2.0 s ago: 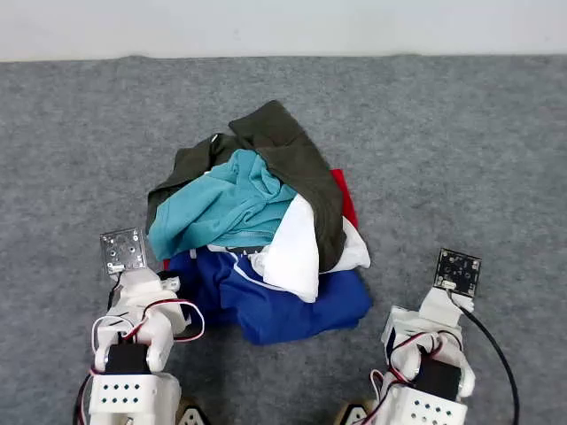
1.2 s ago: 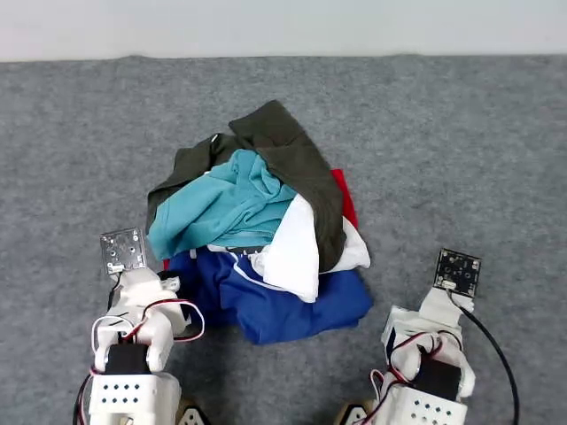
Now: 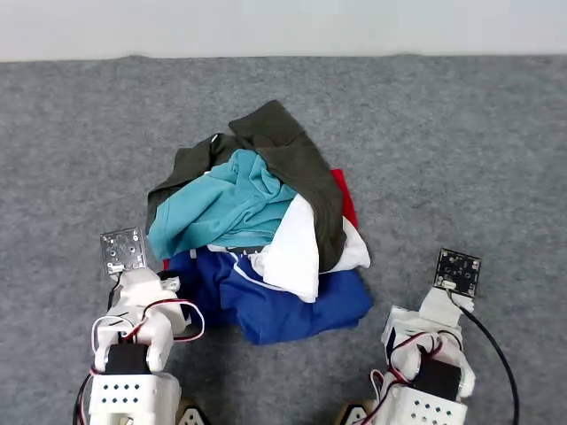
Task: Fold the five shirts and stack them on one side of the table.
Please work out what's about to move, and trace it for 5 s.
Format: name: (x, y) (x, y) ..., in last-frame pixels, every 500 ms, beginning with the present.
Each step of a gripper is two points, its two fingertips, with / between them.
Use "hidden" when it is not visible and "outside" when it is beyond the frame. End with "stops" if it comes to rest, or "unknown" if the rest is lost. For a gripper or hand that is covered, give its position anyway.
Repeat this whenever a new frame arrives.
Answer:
teal shirt: (223, 204) (223, 204) (223, 204) (223, 204) (223, 204) (223, 204) (223, 204) (224, 202) (225, 196) (200, 166) (49, 113)
dark olive shirt: (260, 179) (260, 179) (260, 179) (260, 179) (260, 179) (260, 179) (260, 179) (261, 179) (262, 177) (255, 166) (159, 137)
white printed shirt: (294, 246) (294, 246) (294, 246) (294, 246) (294, 246) (294, 246) (294, 246) (294, 246) (292, 243) (277, 202) (146, 131)
royal blue shirt: (268, 295) (268, 295) (268, 295) (268, 295) (268, 295) (268, 295) (268, 295) (267, 294) (266, 291) (255, 269) (151, 226)
red shirt: (270, 226) (270, 226) (270, 226) (270, 226) (270, 226) (270, 226) (270, 226) (270, 226) (270, 226) (264, 221) (159, 195)
left gripper: (167, 289)/(175, 290) (169, 289)/(178, 291) (183, 292)/(191, 295) (216, 299)/(224, 304) (197, 289)/(200, 298) (203, 263)/(209, 289) (210, 238)/(218, 279) (231, 229)/(236, 267) (234, 230)/(236, 243) (207, 191)/(213, 202) (69, 159)/(78, 168)

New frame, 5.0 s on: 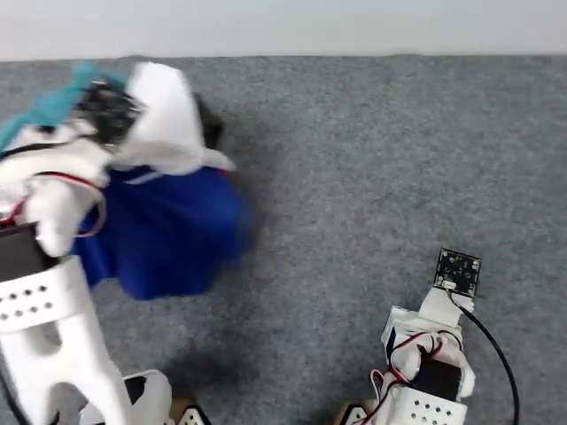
teal shirt: (49, 113) (35, 150) (21, 187) (15, 202) stops
dark olive shirt: (159, 137) (121, 161) (83, 185) (67, 195) stops
white printed shirt: (146, 131) (111, 171) (76, 211) (62, 227) stops
royal blue shirt: (151, 226) (117, 259) (83, 293) (69, 306) stops
red shirt: (159, 195) hidden hidden hidden hidden hidden hidden hidden (31, 323) hidden hidden
left gripper: (69, 159)/(78, 168) (40, 194)/(46, 203) (12, 229)/(14, 238) (0, 239)/(12, 255) (13, 253)/(28, 267) (10, 244)/(29, 258) (13, 249)/(31, 263) (18, 253)/(35, 270) (22, 239)/(43, 264) (6, 211)/(30, 233) (0, 195)/(20, 210)

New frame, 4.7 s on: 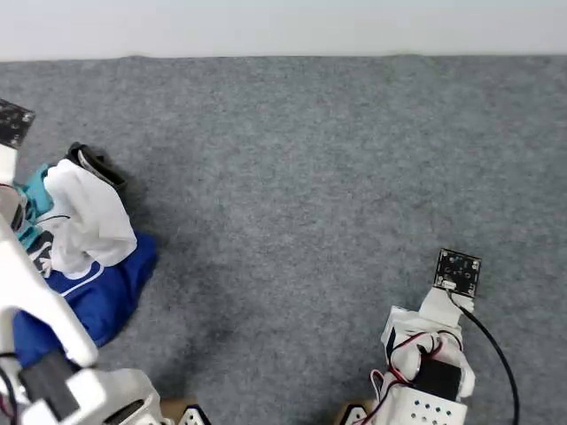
teal shirt: (15, 202) (15, 202) (15, 202) (39, 151) (210, 180) (237, 231) (234, 241) stops
left gripper: (0, 200)/(25, 221) (0, 191)/(18, 203) (0, 182)/(10, 185) (31, 84)/(40, 89) (183, 112)/(190, 119) (216, 182)/(240, 202) (164, 213)/(188, 234) (114, 224)/(134, 237) (84, 248)/(103, 255) (61, 273)/(79, 275) (51, 282)/(68, 281)
right gripper: (407, 326)/(399, 323) (407, 326)/(399, 323) (407, 326)/(399, 323) (407, 326)/(399, 323) (407, 326)/(399, 323) (407, 326)/(399, 323) (407, 326)/(399, 323) (405, 326)/(397, 323) (382, 296)/(373, 297) (354, 269)/(344, 277) (324, 281)/(310, 301)

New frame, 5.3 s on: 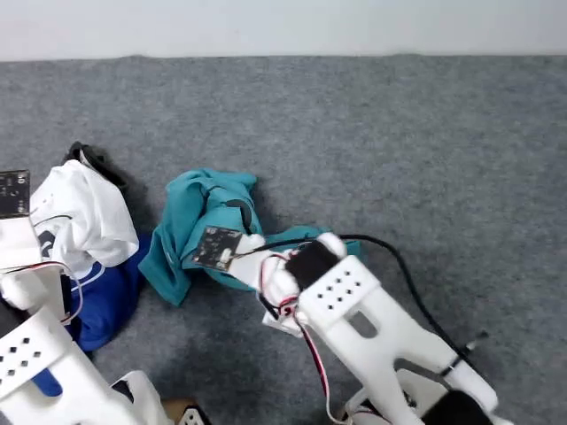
teal shirt: (234, 241) (234, 241) (231, 236) (232, 227) (255, 226) (273, 230) (273, 234) (273, 234) (270, 225) (263, 206) (260, 190)
left gripper: (51, 282)/(68, 281) (51, 282)/(68, 281) (51, 282)/(68, 281) (56, 280)/(73, 280) (106, 268)/(129, 279) (163, 252)/(192, 273) (202, 240)/(235, 263) (221, 235)/(242, 252) (207, 211)/(214, 216) (156, 159)/(163, 164) (112, 125)/(121, 129)
right gripper: (295, 283)/(282, 312) (283, 269)/(272, 297) (287, 248)/(283, 255) (297, 222)/(292, 229) (347, 212)/(341, 219) (381, 215)/(375, 222) (380, 226)/(374, 232) (380, 227)/(374, 233) (388, 210)/(381, 216) (407, 171)/(400, 177) (421, 128)/(412, 134)

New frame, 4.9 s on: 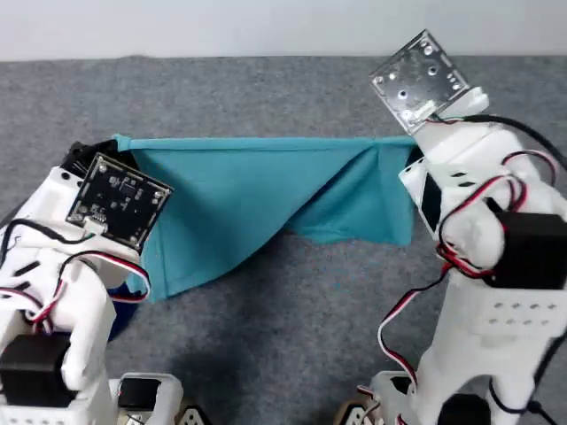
teal shirt: (257, 200) (270, 148) (236, 175) (202, 203) (191, 210) (185, 213) (181, 215) (181, 217) (181, 219) (175, 221) (175, 221)
left gripper: (113, 142)/(122, 145) (106, 60)/(117, 66) (103, 105)/(113, 110) (100, 150)/(108, 155) (96, 169)/(104, 174) (92, 181)/(99, 186) (89, 191)/(96, 196) (89, 192)/(96, 197) (89, 193)/(96, 197) (93, 205)/(100, 210) (92, 204)/(99, 208)
right gripper: (423, 144)/(415, 151) (413, 60)/(403, 66) (377, 109)/(363, 120) (342, 158)/(323, 173) (298, 181)/(283, 195) (253, 198)/(242, 207) (220, 207)/(212, 214) (246, 206)/(233, 218) (264, 223)/(247, 241) (269, 239)/(255, 264) (260, 234)/(252, 246)

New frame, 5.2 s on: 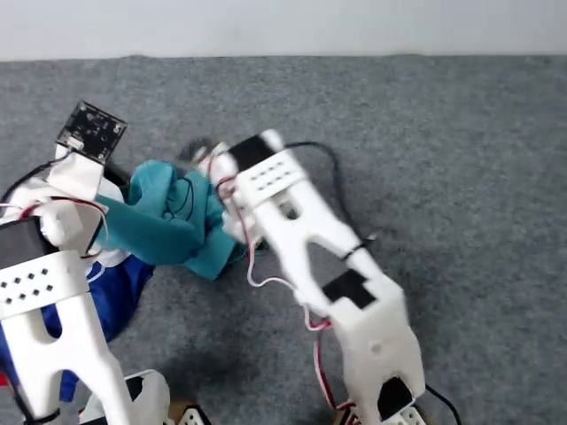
teal shirt: (175, 221) (221, 204) (264, 186) (271, 177) (315, 173) (297, 217) (310, 244) (299, 252) (299, 250) (302, 246) (303, 237)
left gripper: (92, 203)/(99, 207) (112, 166)/(120, 171) (103, 99)/(112, 103) (62, 69)/(73, 72) (60, 55)/(73, 62) (9, 71)/(24, 81) (38, 135)/(51, 144) (6, 157)/(11, 166) (53, 151)/(58, 158) (119, 138)/(127, 144) (156, 114)/(165, 120)
right gripper: (256, 232)/(251, 238) (331, 149)/(324, 155) (423, 104)/(414, 110) (536, 32)/(525, 37) (565, 18)/(565, 25) (565, 93)/(565, 99) (565, 142)/(565, 149) (565, 171)/(565, 178) (512, 146)/(509, 152) (444, 106)/(437, 112) (413, 78)/(405, 83)

